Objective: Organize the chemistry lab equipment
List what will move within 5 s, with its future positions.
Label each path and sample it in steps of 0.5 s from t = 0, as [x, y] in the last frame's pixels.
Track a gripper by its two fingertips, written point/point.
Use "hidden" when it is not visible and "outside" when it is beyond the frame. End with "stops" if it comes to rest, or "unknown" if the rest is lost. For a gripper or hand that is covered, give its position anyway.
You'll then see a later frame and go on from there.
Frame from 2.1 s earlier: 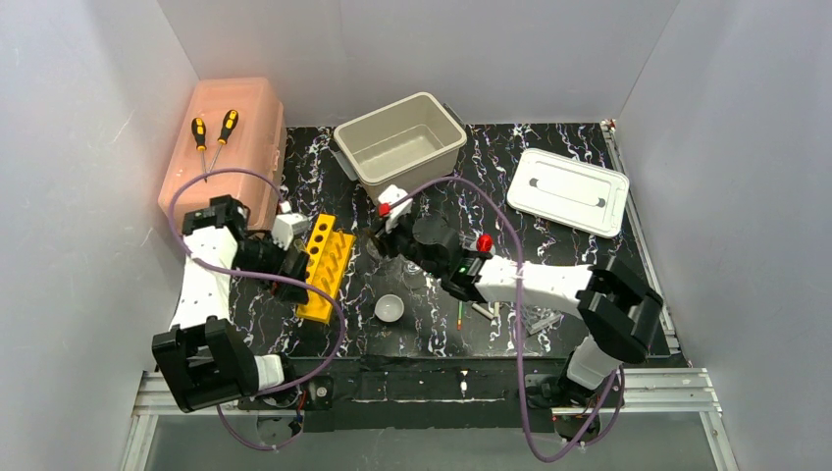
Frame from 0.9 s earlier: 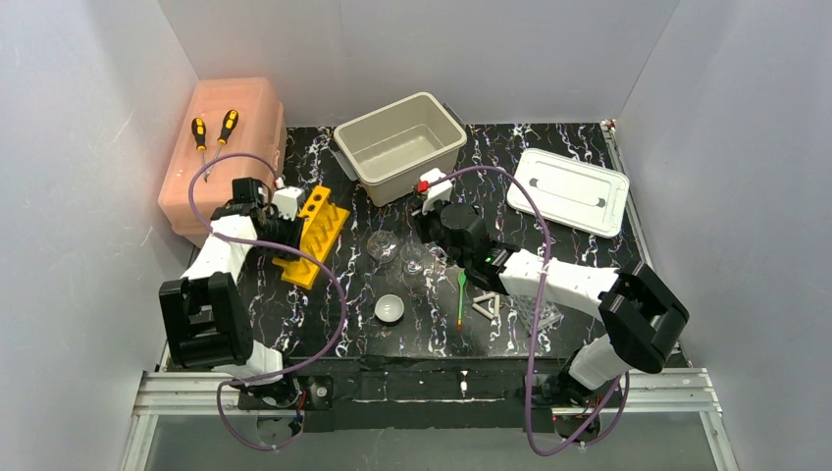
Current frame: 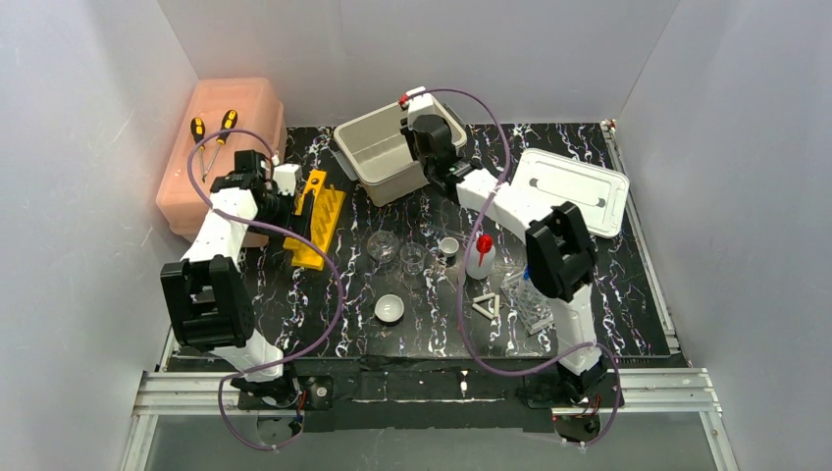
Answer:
beige plastic bin: [400, 147] [400, 147] [400, 147] [408, 158] [416, 171] [424, 183] stops
wash bottle with red cap: [481, 258] [481, 258] [481, 258] [481, 258] [481, 258] [481, 258] [481, 258] [481, 258] [479, 257] [474, 242] [461, 196]
robot's left gripper: [275, 235]/[310, 240] [270, 204]/[305, 212] [307, 192]/[339, 201] [333, 157]/[364, 166] [344, 183]/[374, 192] [346, 197]/[376, 207] [344, 185]/[375, 196] [336, 165]/[369, 178] [335, 180]/[368, 192] [334, 181]/[367, 193] [332, 186]/[365, 199]
robot's right gripper: [416, 135]/[425, 132] [448, 124]/[460, 120] [458, 133]/[469, 130] [470, 154]/[476, 153] [481, 183]/[486, 183] [483, 196]/[491, 196] [475, 196]/[511, 195] [465, 235]/[496, 231] [478, 249]/[492, 247] [485, 233]/[487, 233] [471, 175]/[474, 175]

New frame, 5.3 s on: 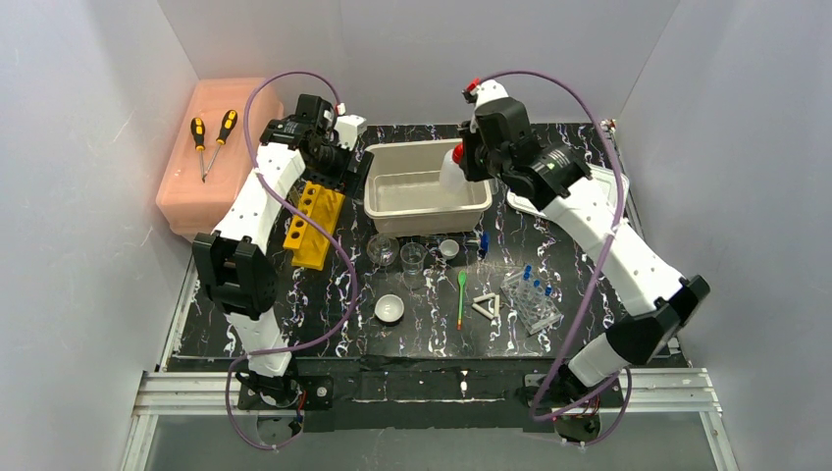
clear rack with blue-capped tubes: [532, 301] [532, 301] [532, 301] [532, 301] [532, 301] [542, 300] [554, 300] [566, 299] [568, 298] stops
robot's left gripper: [331, 186]/[364, 198] [329, 189]/[362, 202] [325, 188]/[359, 203] [322, 187]/[355, 202] [322, 187]/[355, 202] [321, 186]/[355, 202] [320, 190]/[353, 206] [317, 192]/[349, 209] [314, 189]/[347, 206] [310, 178]/[345, 193] [304, 176]/[340, 188]
robot's right gripper: [465, 162]/[467, 161] [460, 161]/[462, 161] [447, 167]/[469, 163] [469, 165]/[482, 164] [504, 264]/[504, 264] [509, 303]/[509, 303] [521, 299]/[521, 299] [551, 288]/[551, 288] [545, 269]/[545, 269] [479, 208]/[515, 210] [475, 230]/[508, 231]

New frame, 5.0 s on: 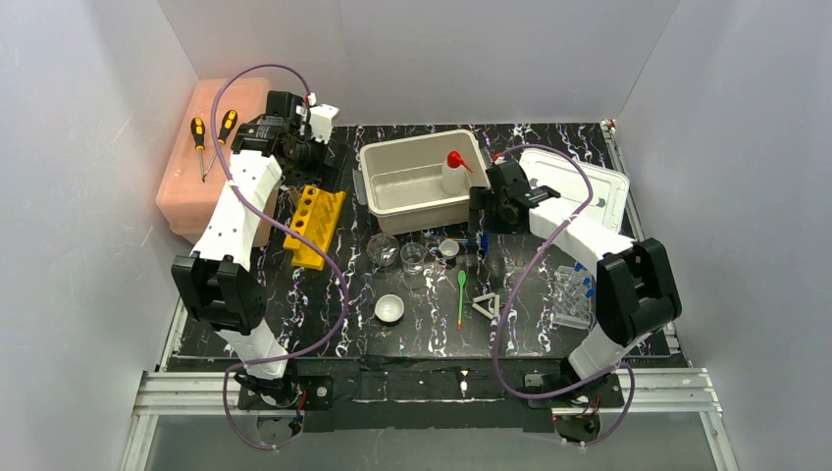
wash bottle with red cap: [454, 173] [454, 172] [455, 172] [455, 172] [467, 187] stops
graduated cylinder with blue base: [455, 237] [455, 237] [455, 237] [462, 236] [478, 241] [476, 239] [445, 198] [425, 178] [424, 199] [424, 213] [424, 213]
robot's left gripper: [304, 176]/[340, 188] [312, 179]/[347, 190] [337, 176]/[369, 181] [355, 186]/[384, 196] [362, 195]/[382, 207] [358, 195]/[387, 209] [353, 160]/[385, 174] [339, 161]/[373, 174] [337, 172]/[370, 185] [334, 174]/[367, 188] [333, 179]/[366, 192]
robot's right gripper: [473, 228]/[507, 230] [476, 243]/[496, 244] [486, 247]/[491, 248] [501, 247]/[501, 247] [514, 256]/[514, 256] [512, 250]/[513, 250] [492, 196]/[493, 196] [431, 190]/[431, 190] [450, 199]/[450, 199] [442, 192]/[458, 189] [456, 173]/[483, 168]

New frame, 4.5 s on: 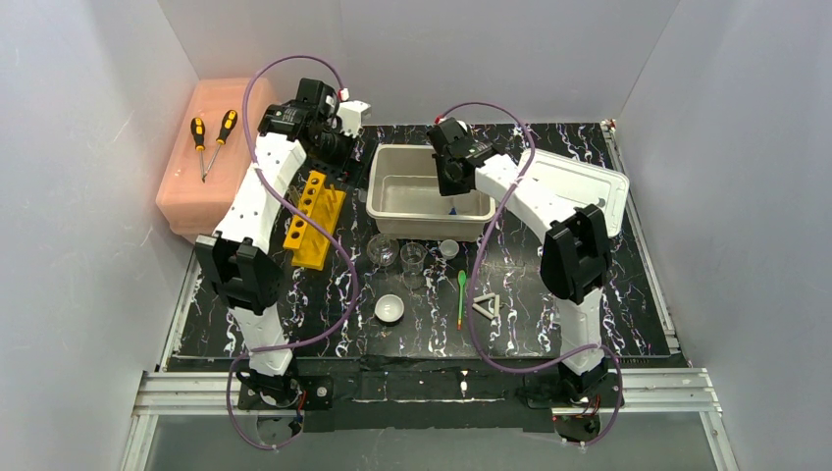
wash bottle with red cap: [465, 191] [465, 191] [465, 191] hidden hidden hidden [420, 203] stops
robot's left gripper: [334, 174]/[367, 188] [333, 179]/[366, 192] [329, 180]/[362, 192] [322, 180]/[356, 192] [318, 180]/[351, 192] [318, 181]/[352, 192] [318, 184]/[352, 194] [315, 181]/[349, 192] [311, 182]/[345, 192] stops
robot's right gripper: [447, 193]/[454, 192] [454, 174]/[481, 168] [461, 178]/[479, 173] [434, 197]/[448, 191] [411, 207]/[431, 197] [420, 202]/[437, 195] [383, 258]/[404, 243] [373, 258]/[394, 242] [371, 254]/[387, 242] [370, 254]/[385, 242] [367, 247]/[378, 239]

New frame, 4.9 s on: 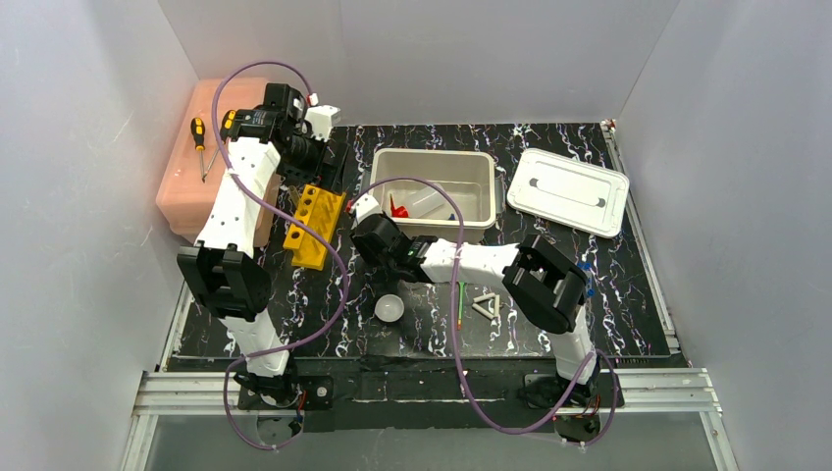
round glass flask: hidden hidden hidden hidden hidden hidden [439, 165] [446, 177] [455, 195] [462, 207] [462, 206]
robot's right gripper: [366, 249]/[381, 239] [367, 244]/[375, 240] [370, 263]/[377, 258] [370, 266]/[376, 260] [375, 267]/[381, 260] [355, 228]/[362, 221] [420, 156]/[429, 152] [451, 177]/[460, 174] [463, 190]/[471, 188] [457, 195]/[465, 193] [454, 191]/[462, 189]

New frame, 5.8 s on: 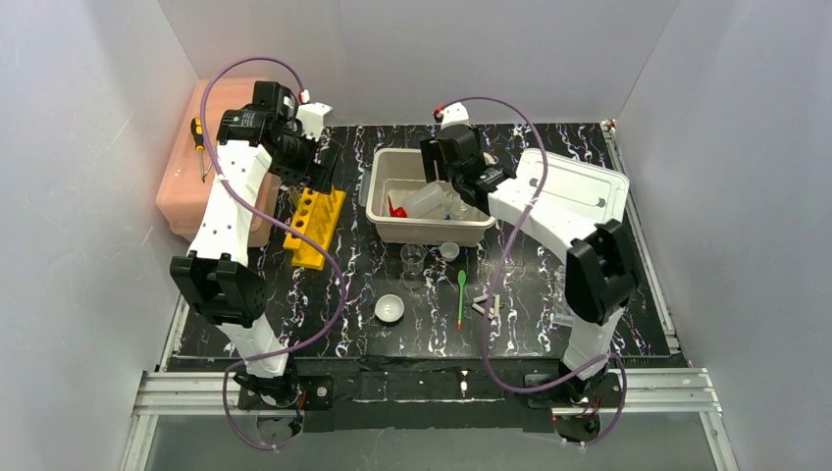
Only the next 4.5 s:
clear glass beaker: [413, 259] hidden hidden hidden hidden hidden hidden [399, 184] [400, 193] [397, 198]
robot's right gripper: [432, 164]/[462, 157] [390, 222]/[413, 207] [397, 258]/[413, 246] [396, 270]/[409, 259] [400, 271]/[410, 261] [403, 265]/[404, 264] [382, 212]/[383, 212] [404, 186]/[405, 186] [407, 198]/[408, 198] [407, 215]/[408, 215]

